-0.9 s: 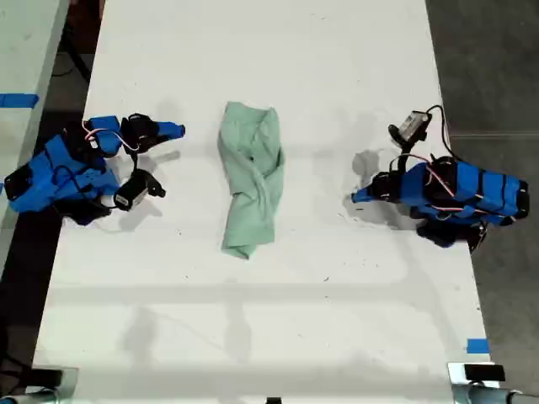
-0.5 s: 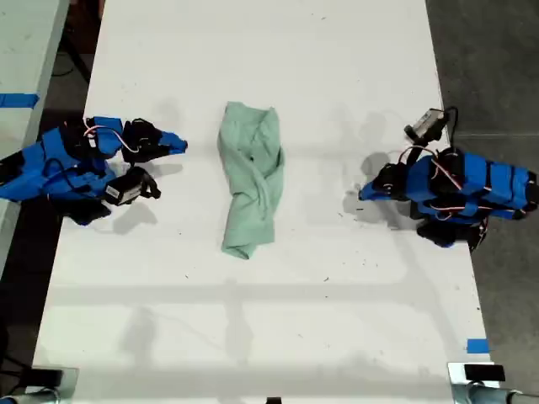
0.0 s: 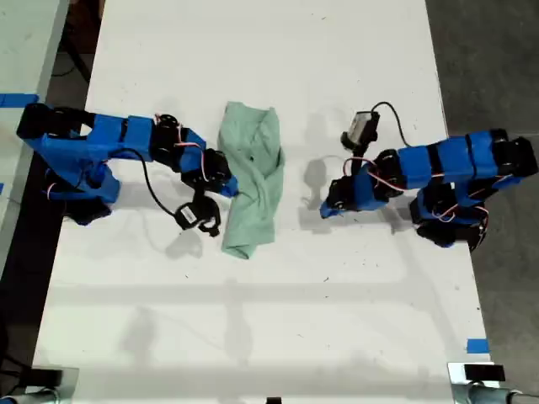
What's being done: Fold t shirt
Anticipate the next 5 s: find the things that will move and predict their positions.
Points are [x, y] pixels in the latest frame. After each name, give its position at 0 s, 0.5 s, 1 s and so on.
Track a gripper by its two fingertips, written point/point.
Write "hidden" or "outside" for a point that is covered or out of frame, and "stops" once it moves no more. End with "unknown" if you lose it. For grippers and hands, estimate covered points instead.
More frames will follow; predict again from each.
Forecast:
green t-shirt: [252, 175] [252, 175] [250, 175] [248, 175] [250, 180] [254, 194] [258, 208] [262, 197] [267, 175] stops
left gripper: [235, 195]/[237, 191] [227, 237]/[258, 231] [232, 238]/[246, 234] [236, 239]/[241, 236] [240, 242]/[244, 239] [239, 246]/[243, 243] [239, 250]/[242, 247] [233, 198]/[237, 195] [223, 126]/[227, 121] [203, 130]/[208, 123] [189, 149]/[195, 141]
right gripper: [323, 217]/[321, 214] [296, 237]/[292, 231] [286, 248]/[282, 241] [270, 255]/[266, 251] [260, 258]/[256, 259] [271, 265]/[267, 263] [283, 271]/[279, 268] [284, 222]/[281, 218] [287, 154]/[273, 151] [328, 162]/[306, 159] [355, 196]/[343, 193]

